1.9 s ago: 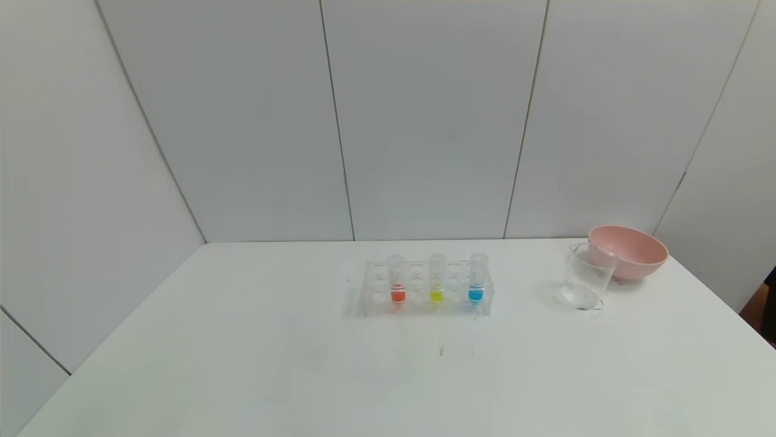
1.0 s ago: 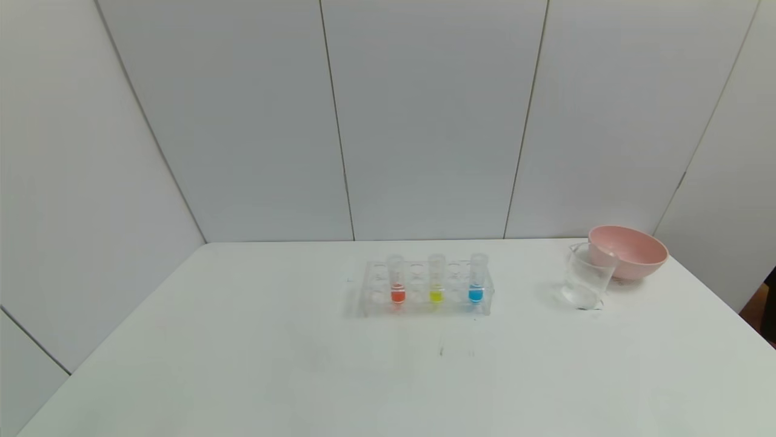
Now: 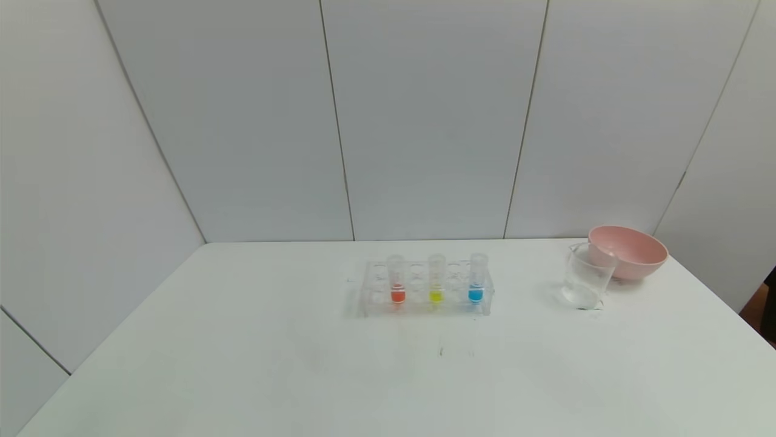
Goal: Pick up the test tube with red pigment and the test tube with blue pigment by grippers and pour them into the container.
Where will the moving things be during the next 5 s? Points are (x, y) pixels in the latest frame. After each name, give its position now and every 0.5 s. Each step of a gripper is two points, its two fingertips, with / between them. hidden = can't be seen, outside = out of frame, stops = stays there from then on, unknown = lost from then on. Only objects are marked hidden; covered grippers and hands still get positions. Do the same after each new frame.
robot's right gripper: outside (753, 293)/outside (625, 275)/(687, 270) (581, 302)/(638, 295) (501, 325)/(564, 314) (428, 347)/(491, 330) (391, 347)/(451, 327) (374, 308)/(429, 292) (375, 276)/(426, 265) (370, 272)/(419, 261) (381, 271)/(414, 264)

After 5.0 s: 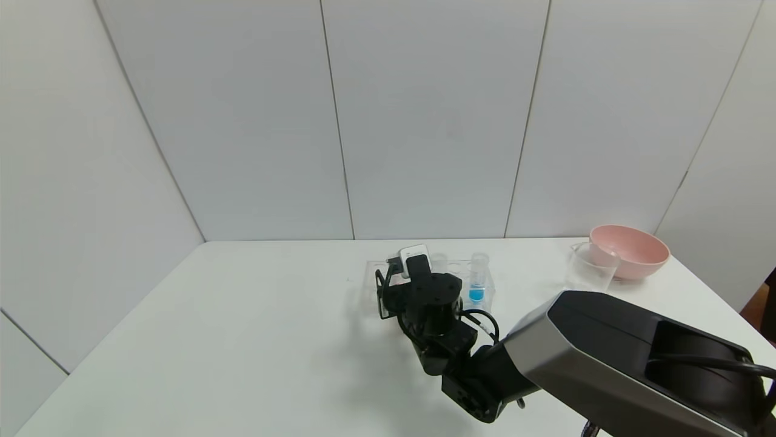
test tube with red pigment: (396, 282) hidden hidden hidden (407, 269) (517, 272) (623, 256) (655, 239) (641, 224) (636, 221) (649, 233)
robot's right gripper: (381, 271)/(414, 264) (391, 269)/(404, 266) (388, 257)/(401, 253) (385, 233)/(399, 229) (395, 251)/(409, 246) (505, 268)/(516, 262) (628, 250)/(636, 245) (671, 228)/(678, 223) (639, 215)/(646, 211) (622, 216)/(629, 209) (638, 235)/(641, 225)

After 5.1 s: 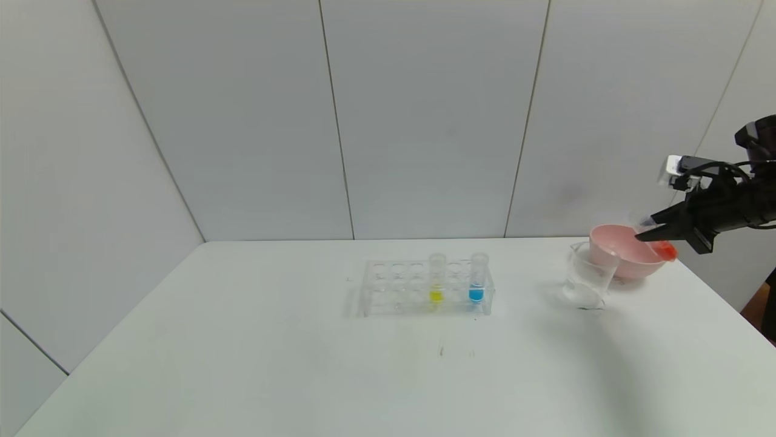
test tube with red pigment: (654, 237) (664, 244) (660, 247) (653, 248) (648, 247) (646, 241) (650, 237) (653, 233) (649, 228) (628, 222) (610, 199)
robot's right gripper: (640, 236)/(643, 226) (649, 245)/(650, 233) (646, 250)/(648, 238) (639, 251)/(640, 239) (636, 251)/(637, 238) (636, 245)/(636, 232) (639, 240)/(639, 227) (644, 238)/(642, 225) (640, 236)/(638, 223) (623, 229)/(623, 216) (580, 195)/(586, 186)

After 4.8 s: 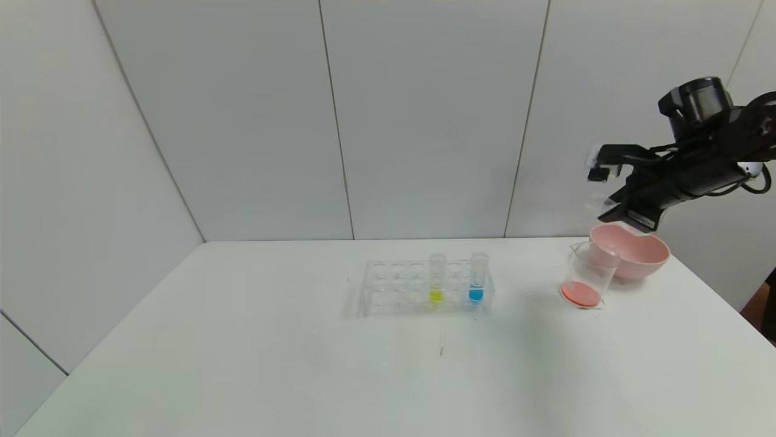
test tube with red pigment: (616, 218) (601, 170) (614, 161) (627, 176) (639, 193) (646, 208) (646, 228) (631, 248) (624, 254) hidden (624, 254)
robot's right gripper: (603, 217)/(607, 205) (587, 158)/(595, 154) (606, 141)/(616, 141) (618, 174)/(628, 174) (635, 177)/(646, 176) (647, 195)/(657, 194) (638, 204)/(656, 204) (628, 206)/(660, 205) (599, 230)/(640, 227) (550, 258)/(605, 256) (499, 293)/(560, 293)

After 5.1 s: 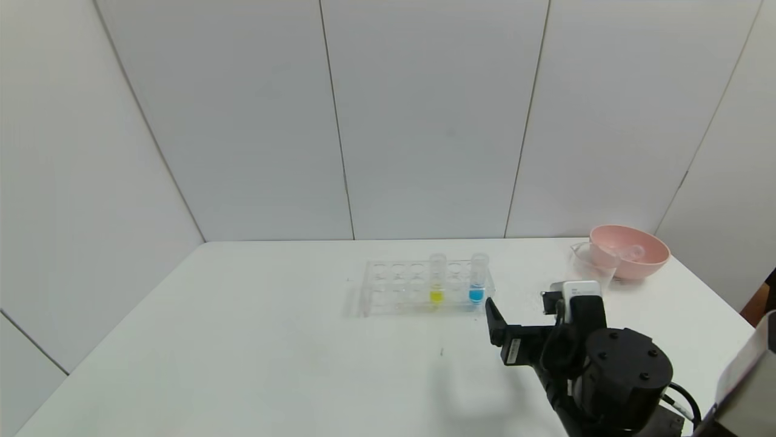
test tube with blue pigment: (478, 280) (478, 280) (478, 280) (478, 280) (478, 280) (478, 280) (478, 280) (481, 272) (491, 251) hidden (504, 242)
robot's right gripper: (494, 299)/(555, 299) (478, 310)/(537, 308) (464, 287)/(518, 284) (462, 272)/(512, 269) (459, 266)/(509, 263) (466, 266)/(501, 264) (476, 267)/(489, 266) (477, 262)/(490, 261) (487, 231)/(501, 230) (492, 209)/(508, 208) (492, 228)/(506, 225)

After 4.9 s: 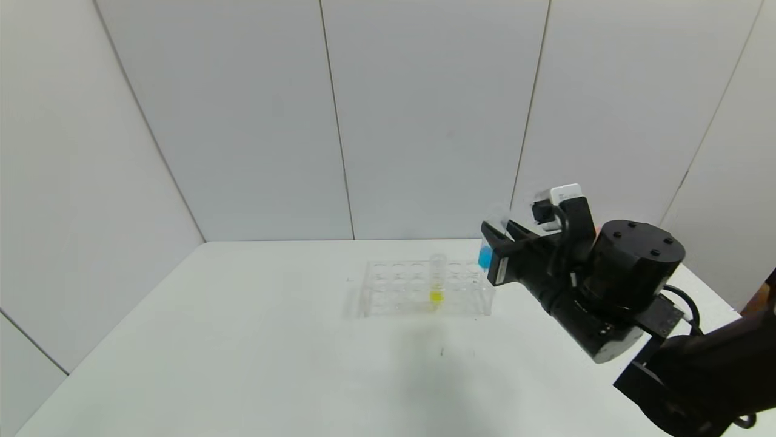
test tube with blue pigment: (492, 239) (578, 264) (665, 254) (691, 233) (662, 223) (654, 232) (645, 240) (648, 242) (654, 245) (652, 251) (647, 253)
robot's right gripper: (490, 223)/(505, 220) (565, 257)/(573, 250) (690, 252)/(694, 244) (700, 218)/(705, 215) (652, 213)/(659, 207) (654, 219)/(659, 211) (630, 233)/(634, 223) (633, 238)/(636, 228) (639, 245)/(642, 234) (634, 253)/(636, 241) (628, 254)/(630, 242)

